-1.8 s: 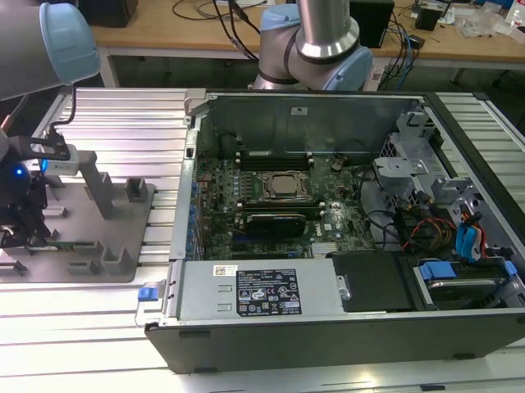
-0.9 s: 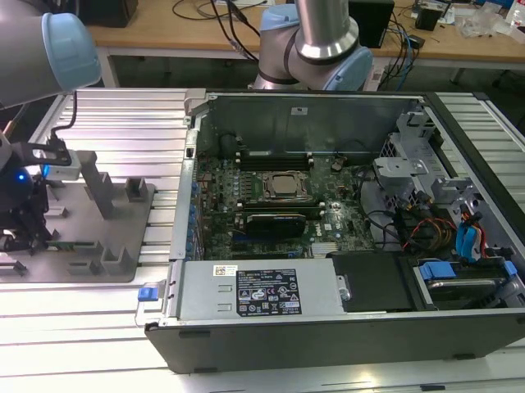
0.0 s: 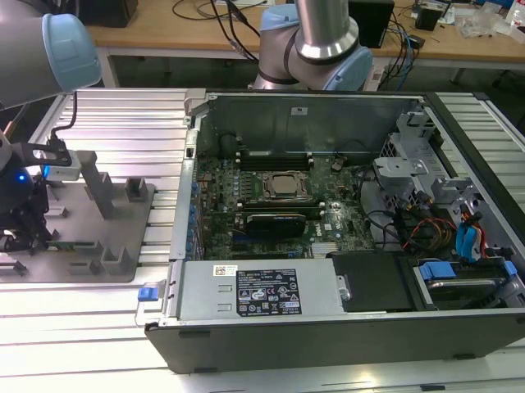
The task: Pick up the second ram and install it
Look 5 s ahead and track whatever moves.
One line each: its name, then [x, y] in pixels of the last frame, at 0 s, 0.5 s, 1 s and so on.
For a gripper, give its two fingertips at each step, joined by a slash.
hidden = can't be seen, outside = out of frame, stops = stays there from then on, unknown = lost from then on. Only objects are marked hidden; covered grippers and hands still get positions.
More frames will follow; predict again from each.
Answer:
green RAM stick: [54, 246] [54, 246] [54, 245] [52, 243] [51, 242] [49, 240] [48, 238] [42, 231] [37, 225] [32, 218] [25, 210]
gripper: [43, 252]/[41, 258] [43, 252]/[41, 258] [43, 252]/[41, 258] [42, 255]/[42, 255] [42, 255]/[42, 255] [40, 252]/[40, 252] [37, 248]/[37, 248] [31, 241]/[31, 241] [26, 234]/[26, 234] [19, 225]/[19, 225] [14, 218]/[14, 218]

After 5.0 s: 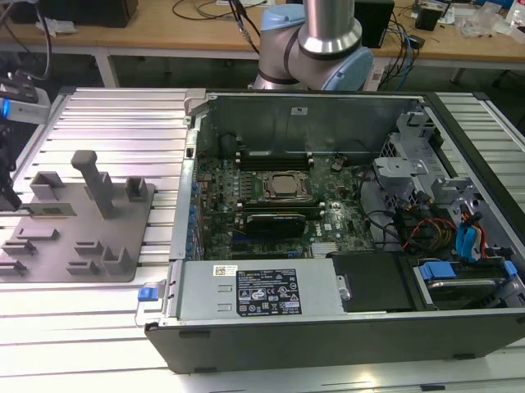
green RAM stick: [25, 210] [19, 201] [13, 193] [9, 188] [3, 178] [0, 167] [0, 155] [0, 147] [0, 140] [0, 133] [7, 132]
gripper: [14, 218]/[14, 218] [9, 211]/[9, 211] [2, 202]/[2, 202] outside outside outside outside outside outside outside [4, 142]/[4, 142]

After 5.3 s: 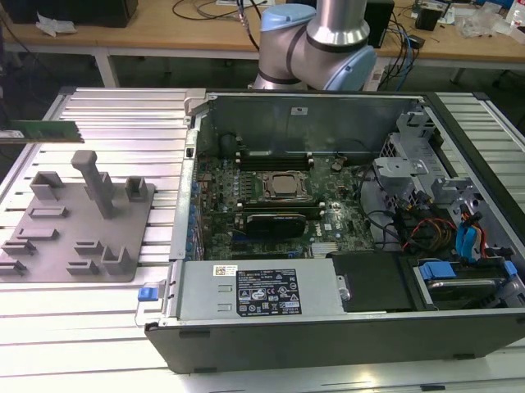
green RAM stick: [16, 132] [42, 131] [68, 131] [96, 131] [125, 131] [142, 131] [157, 131] [172, 132] [187, 132] [203, 132] [220, 132]
gripper: [15, 142]/[15, 142] [41, 142]/[41, 142] [65, 141]/[65, 141] [91, 141]/[91, 141] [122, 141]/[122, 141] [151, 141]/[151, 141] [162, 141]/[162, 141] [172, 141]/[172, 141] [180, 141]/[180, 141] [196, 141]/[196, 141] [210, 141]/[210, 141]

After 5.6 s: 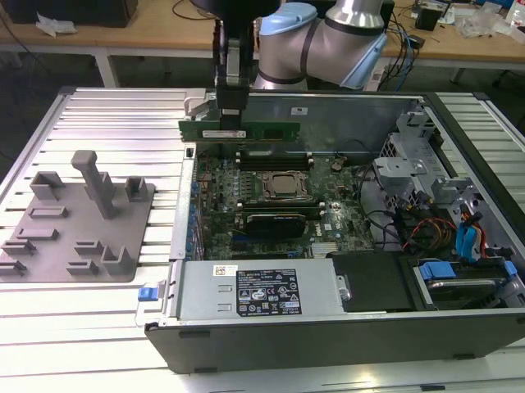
green RAM stick: [240, 132] [255, 132] [278, 134] [294, 137] [295, 139] [294, 140] [292, 143] [291, 145] [289, 149] [288, 152] [286, 156]
gripper: [229, 141]/[229, 141] [248, 141]/[248, 141] [264, 141]/[264, 141] [285, 146]/[285, 146] [286, 147]/[286, 147] [285, 149]/[285, 149] [283, 151]/[283, 151] [282, 153]/[282, 153] [280, 158]/[280, 158] [279, 160]/[279, 160] [277, 163]/[277, 163]

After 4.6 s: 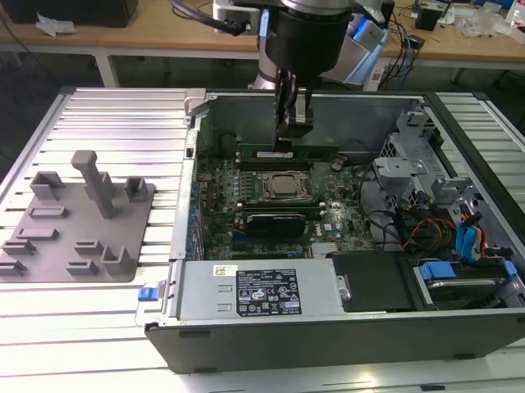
green RAM stick: [288, 153] [286, 157] [285, 160] [284, 163] [285, 164] [285, 166] [286, 167] [287, 169] [287, 170] stops
gripper: [279, 161]/[279, 161] [277, 164]/[277, 164] [276, 168]/[276, 168] [275, 170]/[275, 170] [274, 172]/[274, 172] [279, 173]/[279, 173] [279, 177]/[279, 177] stops

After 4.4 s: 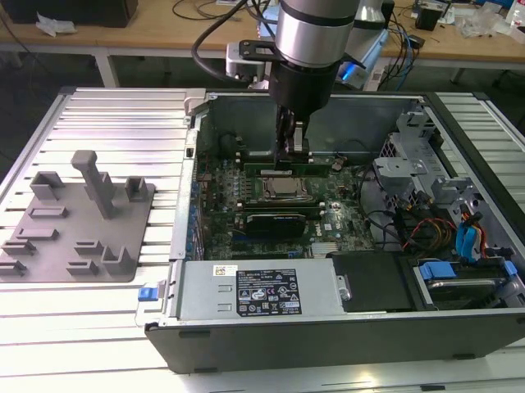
green RAM stick: [287, 170] [287, 173] [287, 175] [286, 178] [286, 181] [285, 185] [285, 187] [284, 189] [284, 191] [284, 193] [283, 196]
gripper: [279, 178]/[279, 178] [278, 180]/[278, 180] [278, 182]/[278, 182] [277, 184]/[277, 184] [277, 188]/[277, 188] [276, 191]/[276, 191] [276, 194]/[276, 194] [276, 195]/[276, 195] [275, 197]/[275, 197] [275, 200]/[275, 200] [274, 203]/[274, 203]

